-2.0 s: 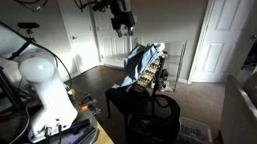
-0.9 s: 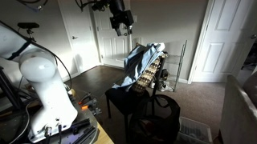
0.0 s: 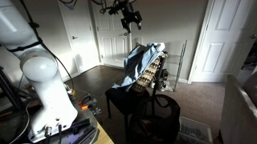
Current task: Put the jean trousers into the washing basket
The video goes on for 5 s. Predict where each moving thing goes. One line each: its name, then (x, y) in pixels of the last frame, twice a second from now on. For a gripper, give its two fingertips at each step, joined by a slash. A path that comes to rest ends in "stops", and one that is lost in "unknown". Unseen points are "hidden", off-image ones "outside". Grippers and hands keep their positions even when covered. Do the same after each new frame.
gripper: (140, 30)/(131, 33) (149, 33)/(140, 36) (150, 36)/(142, 39) (144, 36)/(136, 38) (145, 36)/(136, 38) (144, 35)/(136, 37) (142, 38)/(135, 39) (145, 43)/(138, 43) (150, 41)/(144, 41) (151, 46)/(145, 45) (150, 48)/(145, 47)

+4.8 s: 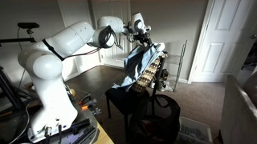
light blue jeans: (139, 63) (139, 63) (139, 63) (139, 63) (139, 61) (139, 57) (139, 52) (139, 47) (139, 45) (139, 45) (142, 46)
gripper: (150, 47)/(145, 47) (151, 51)/(146, 50) (151, 53)/(147, 52) (149, 52)/(149, 52) (148, 48)/(148, 48) (146, 34)/(146, 34) (142, 26)/(141, 26) (138, 15)/(138, 15) (141, 11)/(140, 11) (140, 11)/(140, 11) (144, 11)/(144, 10)

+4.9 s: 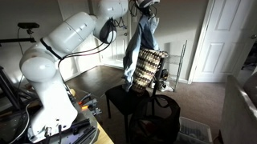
light blue jeans: (141, 46) (150, 45) (156, 44) (164, 44) (178, 44) (188, 39) (191, 41) (195, 43) (199, 44) (201, 45) (205, 42)
gripper: (143, 12)/(143, 12) (157, 2)/(157, 2) outside outside outside outside outside outside outside outside outside

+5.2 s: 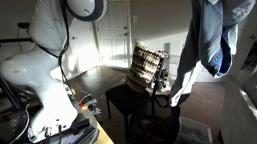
light blue jeans: (208, 40) (206, 38) (187, 38) (183, 41) (180, 43) (177, 44) (174, 42) (177, 43) (171, 45) (174, 46) (183, 51)

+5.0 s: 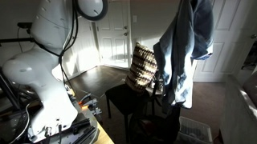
light blue jeans: (183, 51) (182, 59) (182, 66) (170, 60) (166, 61) (163, 63) (160, 65) (157, 69) (160, 75) (165, 82) (165, 84)
gripper: outside outside (189, 0)/(189, 1) outside (168, 0)/(167, 0) (168, 2)/(168, 2) (164, 8)/(164, 8) (160, 13)/(160, 13) (169, 28)/(169, 28) (174, 38)/(174, 38) (176, 39)/(175, 39)

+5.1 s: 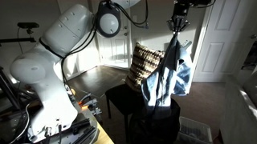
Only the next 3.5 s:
light blue jeans: (165, 84) (165, 83) (165, 85) (160, 97) (160, 104) (159, 108) (157, 113) (155, 117)
gripper: (175, 39)/(175, 39) (174, 38)/(174, 38) (174, 39)/(173, 39) (164, 60)/(164, 60) (161, 72)/(160, 72) (160, 75)/(160, 75) (161, 75)/(160, 75) (166, 76)/(159, 73)

